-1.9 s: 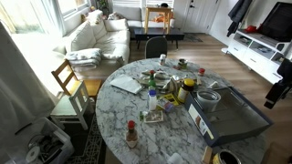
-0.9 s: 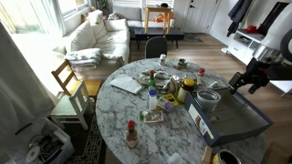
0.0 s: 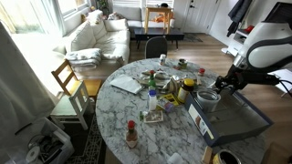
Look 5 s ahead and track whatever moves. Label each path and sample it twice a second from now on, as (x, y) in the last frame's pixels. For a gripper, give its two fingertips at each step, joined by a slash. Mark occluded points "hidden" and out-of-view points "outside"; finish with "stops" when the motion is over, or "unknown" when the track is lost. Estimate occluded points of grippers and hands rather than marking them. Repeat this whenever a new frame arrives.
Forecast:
metal tin can: (207, 99) (207, 99) (206, 98) (205, 97) (206, 94) (202, 92) (199, 90) (193, 89) (184, 95) (184, 115) (178, 118)
clear plastic tub: (208, 101) (208, 101) (207, 100) (206, 100) (207, 97) (203, 94) (200, 91) (194, 91) (184, 95) (184, 115) (179, 117)
red wrapped candy: hidden hidden hidden hidden hidden hidden (200, 93) (194, 93) (185, 100) (187, 119) (182, 121)
gripper: (230, 94)/(218, 93) (223, 95)/(216, 95) (218, 95)/(217, 95) (216, 91)/(215, 90) (216, 83)/(215, 84) (212, 82)/(211, 82) (206, 76)/(205, 77) (204, 75)/(203, 76) (189, 81)/(189, 82) (187, 101)/(187, 102) (181, 104)/(180, 105)

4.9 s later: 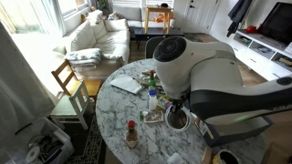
metal tin can: (177, 118) (178, 118) (177, 115) hidden hidden hidden (181, 98) (179, 95) (183, 93) (185, 95) (185, 98)
clear plastic tub: (178, 117) (179, 118) (178, 115) hidden hidden hidden (182, 97) (180, 94) (185, 91) (186, 93) (186, 96)
gripper: (181, 104)/(181, 105) (182, 105)/(182, 105) (177, 101)/(177, 102) (169, 97)/(169, 98) (167, 96)/(167, 97) (169, 96)/(169, 97) (170, 97)/(170, 98) (168, 93)/(169, 94) (170, 90)/(170, 91) (172, 92)/(173, 93) (173, 95)/(173, 95)

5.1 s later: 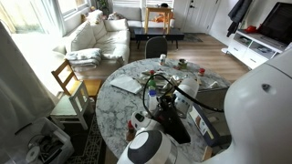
metal tin can: (185, 98) (180, 103) hidden hidden hidden hidden hidden hidden hidden hidden hidden
clear plastic tub: (186, 97) (181, 101) hidden hidden hidden hidden (177, 91) hidden hidden hidden (186, 119)
gripper: (173, 94)/(173, 95) (170, 99)/(170, 100) (167, 108)/(167, 109) (170, 111)/(172, 114) (170, 95)/(175, 109) (174, 90)/(178, 109) (175, 91)/(178, 110) (179, 100)/(176, 120) (175, 107)/(168, 124) (174, 110)/(164, 125) (172, 115)/(162, 127)

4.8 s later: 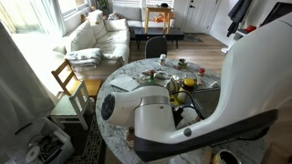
metal tin can: hidden hidden hidden hidden hidden (186, 114) hidden hidden hidden hidden (149, 118)
clear plastic tub: (187, 118) (185, 119) (182, 118) (181, 117) (181, 117) (180, 117) hidden hidden hidden hidden (179, 117)
flat white snack packet: hidden hidden hidden hidden hidden hidden hidden (150, 117) (147, 116) (141, 115) (138, 115)
small green candy: hidden hidden hidden hidden hidden hidden hidden (138, 116) (136, 114) (131, 111) (129, 110)
gripper: (173, 113)/(162, 128) (171, 115)/(162, 127) (170, 115)/(161, 124) (167, 117)/(164, 119) (169, 113)/(168, 113) (170, 108)/(169, 108) (167, 107)/(166, 108) (168, 108)/(167, 108) (161, 107)/(160, 107) (157, 112)/(156, 112) (158, 116)/(155, 117)

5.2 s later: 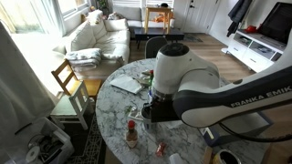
gripper: (162, 116)/(154, 117) (173, 106)/(155, 108) (183, 105)/(163, 107) (182, 105)/(162, 106) (188, 105)/(169, 100) (193, 112)/(177, 104) (192, 116)/(179, 105) (193, 118)/(182, 106) (195, 118)/(184, 107) (192, 115)/(184, 107) (191, 110)/(189, 109)

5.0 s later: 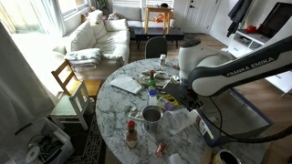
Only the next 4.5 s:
clear plastic tub: (180, 121) (180, 120) (178, 120) (177, 120) (175, 117) (176, 117) (180, 119) (182, 120) (184, 120) (186, 118)
gripper: (191, 110)/(189, 109) (195, 114)/(188, 109) (196, 117)/(183, 108) (193, 119)/(182, 110) (190, 118)/(179, 108) (193, 117)/(182, 107) (201, 114)/(188, 105) (200, 112)/(186, 104) (204, 108)/(189, 102) (196, 99)/(181, 95)

